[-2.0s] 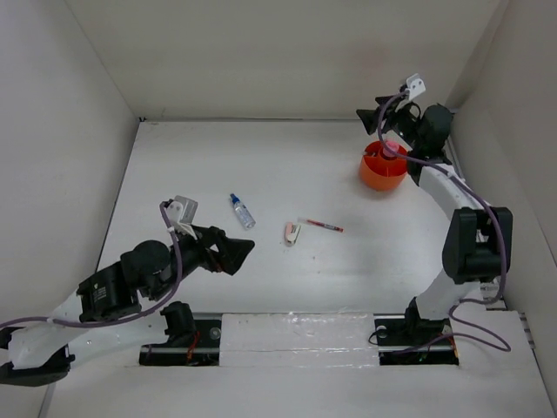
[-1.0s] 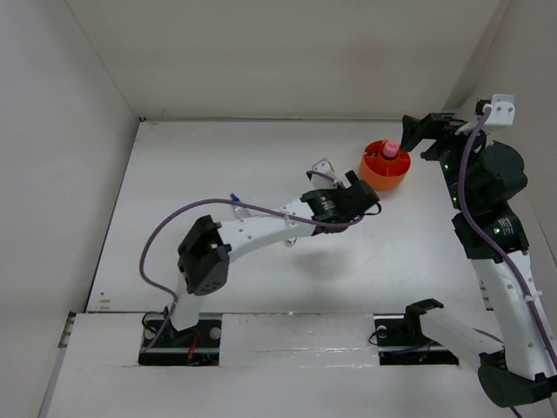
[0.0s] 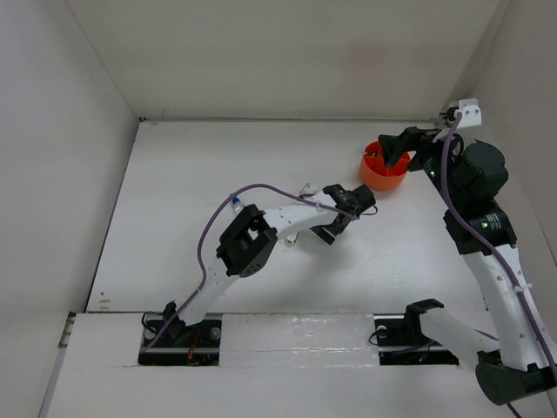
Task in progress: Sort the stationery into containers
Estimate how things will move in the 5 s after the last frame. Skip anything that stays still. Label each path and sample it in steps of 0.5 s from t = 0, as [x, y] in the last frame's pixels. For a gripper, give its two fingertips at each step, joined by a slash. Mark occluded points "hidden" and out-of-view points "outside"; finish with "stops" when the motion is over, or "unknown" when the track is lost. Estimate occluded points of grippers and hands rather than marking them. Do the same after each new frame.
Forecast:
red pen: [321, 225] hidden [321, 226] hidden hidden hidden [338, 171] [340, 176] [342, 170] [356, 137] [376, 124]
robot's left gripper: [328, 236]/[342, 219] [328, 234]/[337, 222] [327, 233]/[328, 231] [325, 229]/[326, 228] [306, 225]/[308, 224] [335, 204]/[337, 204] [333, 192]/[335, 192] [338, 192]/[340, 192] [314, 186]/[349, 195] [267, 198]/[305, 200] [213, 220]/[250, 219]
robot's right gripper: [382, 134]/[416, 129] [384, 135]/[417, 130] [391, 133]/[424, 129] [388, 136]/[421, 131] [384, 134]/[414, 131] [371, 135]/[396, 129] [351, 154]/[368, 144] [329, 161]/[339, 155] [331, 154]/[332, 153] [352, 109]/[354, 108] [372, 100]/[374, 100]

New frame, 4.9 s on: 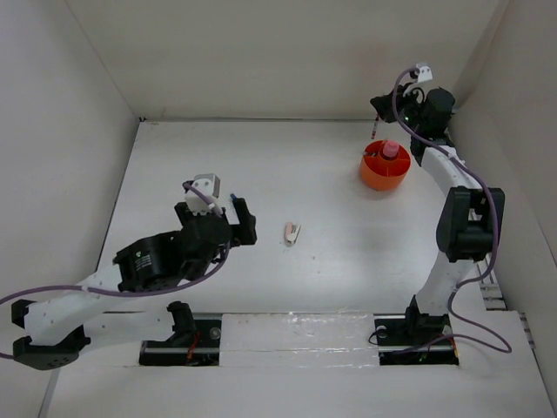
red pen: [376, 123] [375, 132] [378, 139] [378, 144] [375, 152] hidden hidden hidden hidden [378, 152] [378, 152]
robot's left gripper: [217, 218]/[254, 217] [214, 225]/[250, 226] [218, 224]/[254, 227] [219, 223]/[255, 227] [218, 223]/[253, 227] [217, 223]/[252, 225] [219, 225]/[255, 225] [250, 221]/[285, 220] [279, 229]/[309, 235] [283, 229]/[312, 235] [283, 234]/[305, 238]
robot's right gripper: [372, 99]/[374, 99] [370, 109]/[372, 108] [373, 113]/[376, 112] [373, 117]/[375, 116] [371, 122]/[380, 119] [364, 108]/[386, 99] [334, 119]/[363, 107] [358, 152]/[391, 145] [345, 174]/[376, 165] [340, 179]/[370, 169] [337, 183]/[367, 173]

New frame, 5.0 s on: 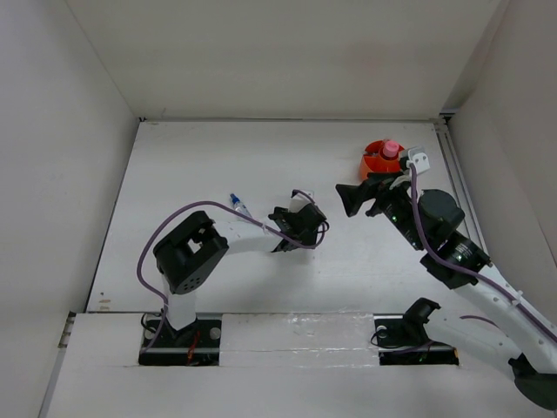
small pink and white stapler: hidden hidden hidden [298, 215] [299, 214] [293, 207] [296, 198] [326, 161] hidden hidden hidden
robot's left gripper: [283, 234]/[305, 238] [293, 234]/[300, 235] [294, 228]/[302, 230] [291, 207]/[298, 210] [297, 212]/[305, 216] [291, 207]/[299, 210] [277, 203]/[309, 217] [263, 217]/[296, 226] [253, 232]/[286, 238] [255, 236]/[288, 241] [260, 234]/[292, 241]
robot's right gripper: [337, 183]/[367, 173] [337, 183]/[367, 173] [340, 179]/[365, 173] [303, 202]/[317, 190] [292, 202]/[305, 195] [291, 204]/[296, 201] [285, 202]/[290, 200] [334, 153]/[341, 154] [403, 148]/[412, 153] [421, 151]/[429, 156] [415, 147]/[423, 152]

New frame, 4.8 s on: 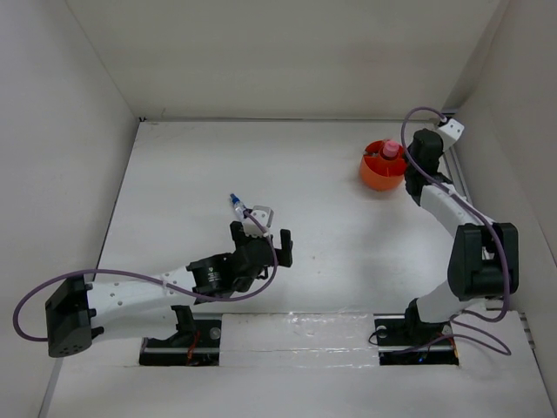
clear spray bottle with blue cap: [242, 212] [242, 212] [242, 212] [242, 212] hidden [242, 212] [242, 212] hidden [282, 189] [289, 187] [292, 187]
robot's left gripper: [258, 234]/[291, 241] [261, 234]/[293, 241] [261, 233]/[294, 241] [261, 232]/[293, 239] [232, 215]/[264, 206] [239, 213]/[265, 197] [239, 225]/[262, 208] [247, 218]/[250, 216] [273, 210]/[280, 209] [287, 202]/[294, 204] [287, 203]/[294, 206]
robot's right gripper: [416, 147]/[424, 152] [408, 150]/[416, 155] [405, 158]/[412, 163] [399, 148]/[418, 162] [374, 134]/[401, 146] [345, 152]/[374, 154] [339, 156]/[368, 157] [337, 158]/[365, 157] [328, 162]/[350, 159] [281, 195]/[299, 189] [277, 188]/[289, 183]

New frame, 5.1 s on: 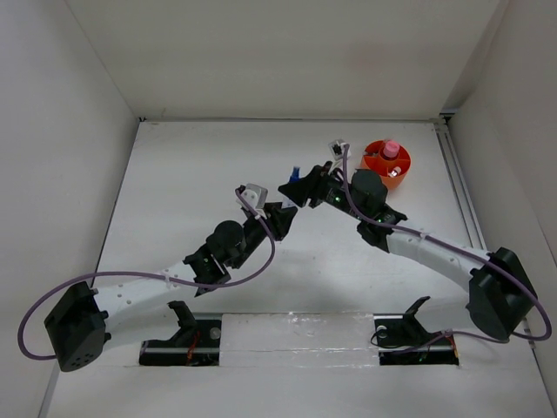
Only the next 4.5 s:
clear spray bottle with blue cap: [292, 187] [294, 189] [360, 151] [370, 150] [376, 150] [379, 152] [378, 160] [377, 162] hidden [377, 162]
robot's left gripper: [287, 203]/[294, 206] [272, 199]/[302, 208] [261, 213]/[293, 217] [243, 224]/[273, 227] [246, 229]/[276, 234] [244, 228]/[274, 233] [243, 228]/[272, 233] [229, 221]/[261, 221] [158, 199]/[193, 181] [133, 212]/[162, 192]
robot's right gripper: [278, 187]/[287, 184] [282, 187]/[288, 183] [353, 148]/[362, 144] [359, 144]/[366, 139] [369, 142]/[377, 138] [369, 143]/[377, 139] [364, 147]/[381, 137] [338, 137]/[363, 119] [368, 153]/[404, 147] [418, 197]/[455, 194]

